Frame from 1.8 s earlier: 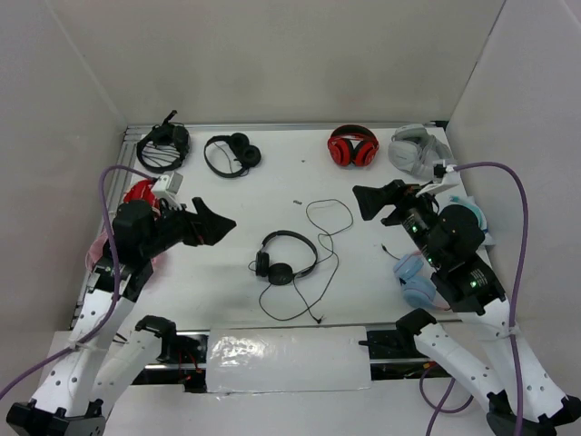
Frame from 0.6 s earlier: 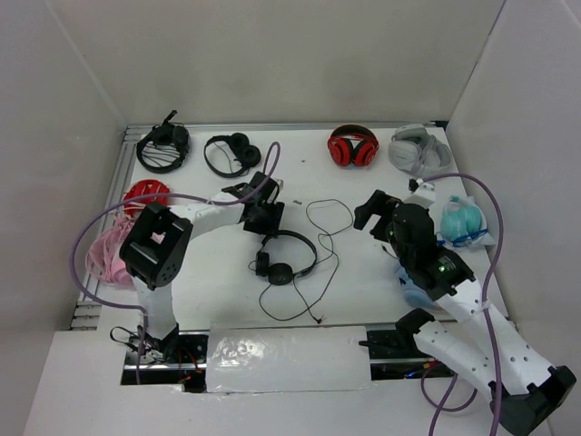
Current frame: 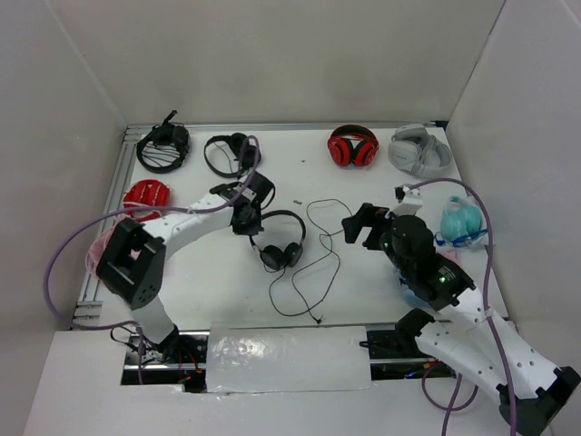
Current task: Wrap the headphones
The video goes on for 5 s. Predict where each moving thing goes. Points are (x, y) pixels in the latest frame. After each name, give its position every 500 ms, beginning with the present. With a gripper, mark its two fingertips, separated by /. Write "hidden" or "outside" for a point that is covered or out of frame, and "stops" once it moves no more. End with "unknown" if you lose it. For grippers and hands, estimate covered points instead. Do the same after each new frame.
black wired headphones: (278, 242) (276, 240) (274, 240) (276, 234) (283, 233) (286, 237) (285, 239) (282, 211) (267, 178) (255, 153) (251, 152)
thin black headphone cable: (317, 261) (317, 261) (317, 261) (317, 261) (319, 262) (320, 263) (320, 263) (321, 258) (317, 240) (314, 225) (310, 224)
robot's left gripper: (251, 233)/(251, 233) (244, 245)/(245, 245) (233, 255)/(233, 254) (239, 248)/(241, 247) (237, 237)/(268, 236) (244, 233)/(263, 235) (255, 236)/(255, 236) (248, 215)/(248, 215) (233, 191)/(233, 191) (226, 159)/(227, 159) (222, 162)/(222, 162)
robot's right gripper: (344, 220)/(373, 223) (300, 212)/(328, 217) (276, 242)/(304, 241) (291, 237)/(300, 236) (301, 223)/(310, 220) (306, 228)/(315, 224) (306, 225)/(314, 220) (297, 224)/(327, 204) (307, 253)/(333, 235) (287, 259)/(295, 252) (297, 253)/(297, 253)

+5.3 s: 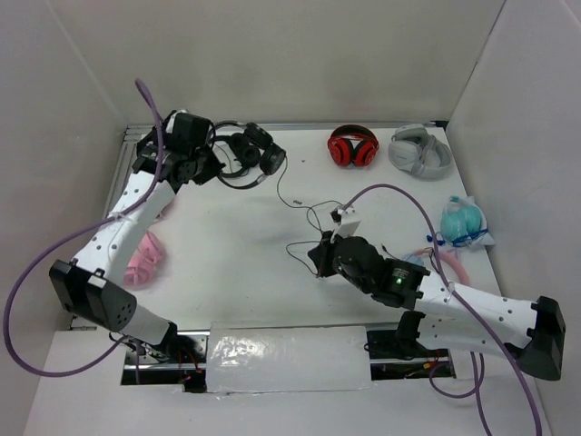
black wired headphones: (249, 154) (264, 185) (277, 222) (290, 259) (299, 269) (306, 232) (296, 176) (260, 136) (243, 136) (261, 184) (293, 244)
thin black headphone cable: (307, 223) (307, 231) (309, 236) (313, 237) (313, 236) (307, 232) (296, 208) (284, 194) (286, 213) (297, 228) (309, 243)
robot's left gripper: (219, 171)/(220, 171) (231, 192)/(231, 192) (259, 223)/(259, 223) (278, 243)/(278, 243) (286, 239)/(286, 240) (288, 193)/(288, 193) (280, 157)/(280, 157) (222, 131)/(222, 130) (207, 141)/(207, 141) (228, 190)/(228, 190) (273, 236)/(273, 236)
robot's right gripper: (310, 252)/(310, 252) (299, 247)/(299, 247) (303, 197)/(303, 197) (306, 181)/(306, 181) (310, 193)/(310, 193) (285, 225)/(290, 220) (289, 254)/(289, 254) (295, 264)/(295, 264) (325, 248)/(325, 248) (321, 220)/(321, 220) (317, 181)/(317, 181)

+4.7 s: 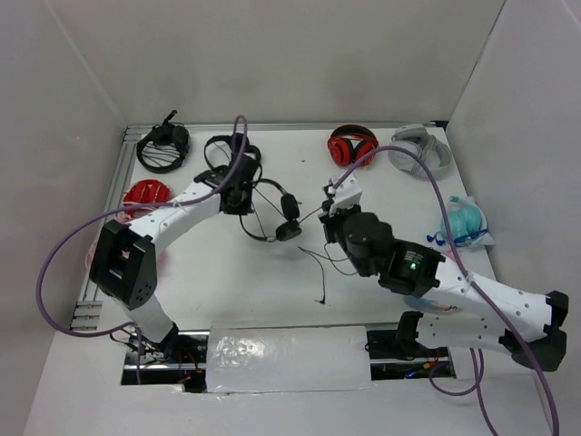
black wired headphones: (271, 212) (304, 260) (304, 239) (300, 202) (282, 156) (262, 123) (244, 103) (229, 112) (214, 122) (237, 156) (279, 205)
thin black headphone cable: (300, 234) (314, 247) (303, 234) (292, 216) (278, 198) (260, 190) (250, 183) (250, 179) (250, 175) (257, 186) (290, 200)
robot's left gripper: (242, 211)/(242, 211) (280, 247)/(280, 247) (282, 237)/(282, 237) (274, 175)/(275, 176) (251, 130)/(251, 130) (218, 111)/(218, 111) (206, 100)/(207, 100) (196, 141)/(196, 141) (188, 136)/(188, 136) (205, 166)/(205, 166) (249, 200)/(250, 200)
robot's right gripper: (323, 205)/(323, 205) (317, 180)/(317, 180) (297, 205)/(297, 205) (290, 219)/(290, 219) (268, 228)/(268, 228) (269, 293)/(269, 288) (263, 295)/(263, 295) (324, 231)/(324, 231) (332, 234)/(332, 234) (316, 207)/(316, 207) (332, 140)/(332, 140)

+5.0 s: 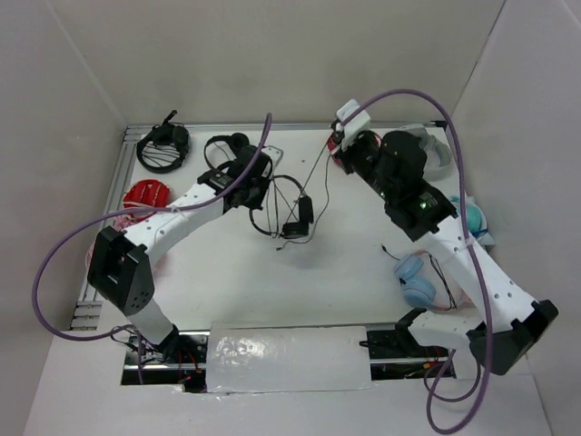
black wired headphones: (282, 209) (295, 215) (301, 213) (292, 173) (283, 132) (246, 111) (241, 110) (265, 127) (285, 146) (277, 123) (252, 96)
thin black headphone cable: (293, 202) (302, 201) (304, 194) (288, 165) (272, 136) (237, 131) (232, 129) (254, 139) (269, 151) (266, 141) (251, 130)
robot's left gripper: (255, 199)/(256, 200) (281, 201)/(281, 201) (287, 192)/(287, 192) (283, 148)/(283, 148) (262, 104)/(262, 104) (209, 105)/(209, 105) (210, 113)/(210, 113) (245, 114)/(246, 114) (268, 121)/(268, 121) (258, 108)/(258, 108) (205, 94)/(206, 94)
robot's right gripper: (333, 134)/(333, 134) (325, 112)/(325, 112) (306, 146)/(306, 146) (265, 176)/(267, 174) (261, 211)/(261, 211) (286, 246)/(286, 246) (299, 234)/(303, 230) (289, 235)/(313, 214) (260, 222)/(277, 198) (264, 222)/(264, 222) (290, 256)/(290, 256)

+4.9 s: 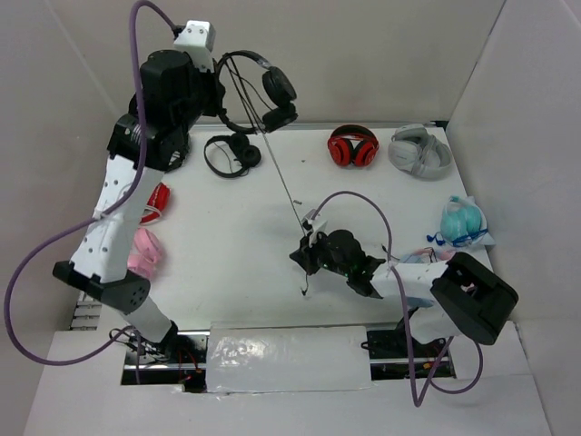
black wired headphones: (257, 93) (232, 113) (259, 161) (301, 218) (311, 236) (316, 207) (323, 188) (327, 184) (329, 188) (327, 208) (335, 210)
thin black headphone cable: (255, 127) (235, 142) (260, 172) (297, 206) (305, 221) (306, 200) (310, 186) (313, 184) (316, 184) (318, 191) (325, 193)
robot's left gripper: (221, 87)/(221, 87) (187, 115)/(187, 115) (232, 161)/(232, 161) (280, 202)/(280, 202) (292, 209)/(293, 210) (292, 172)/(292, 172) (294, 154)/(294, 154) (295, 145)/(295, 145) (296, 148)/(296, 148) (300, 174)/(300, 175) (308, 183)/(309, 183)
robot's right gripper: (290, 255)/(290, 255) (287, 254)/(287, 254) (310, 197)/(310, 197) (312, 141)/(312, 141) (312, 167)/(312, 167) (295, 193)/(296, 190) (286, 209)/(289, 200) (289, 224)/(293, 213) (308, 201)/(308, 201) (378, 118)/(378, 118) (388, 92)/(388, 92)

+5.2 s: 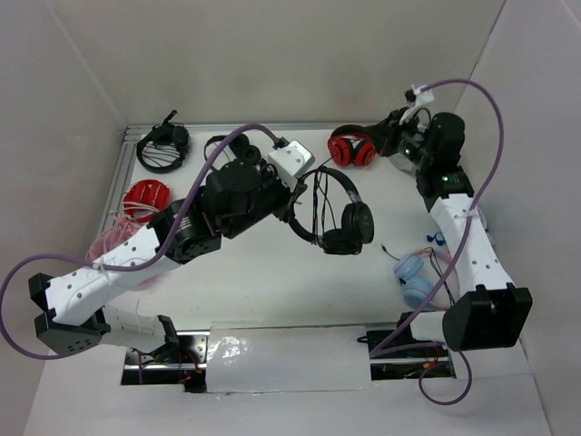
black wired headphones: (331, 213) (329, 185) (314, 163) (303, 169) (304, 177) (307, 168) (301, 162) (304, 163) stops
thin black headphone cable: (322, 199) (318, 184) (305, 170) (295, 175) (295, 178) (298, 167) (295, 161) (297, 165) (298, 166) (305, 167) (306, 167)
robot's left gripper: (306, 185)/(306, 185) (299, 165)/(300, 166) (275, 154)/(275, 154) (269, 167)/(269, 167) (275, 190)/(275, 190) (283, 176)/(283, 176) (282, 173)/(282, 173) (283, 176)/(283, 176) (282, 174)/(286, 173) (281, 178)/(299, 174) (271, 166)/(295, 162)
robot's right gripper: (367, 128)/(367, 128) (316, 198)/(316, 198) (295, 229)/(295, 229) (290, 238)/(290, 238) (294, 218)/(294, 218) (297, 188)/(298, 188) (294, 177)/(297, 179) (287, 171)/(297, 177) (285, 158)/(295, 165) (290, 153)/(302, 161) (286, 129)/(308, 138)

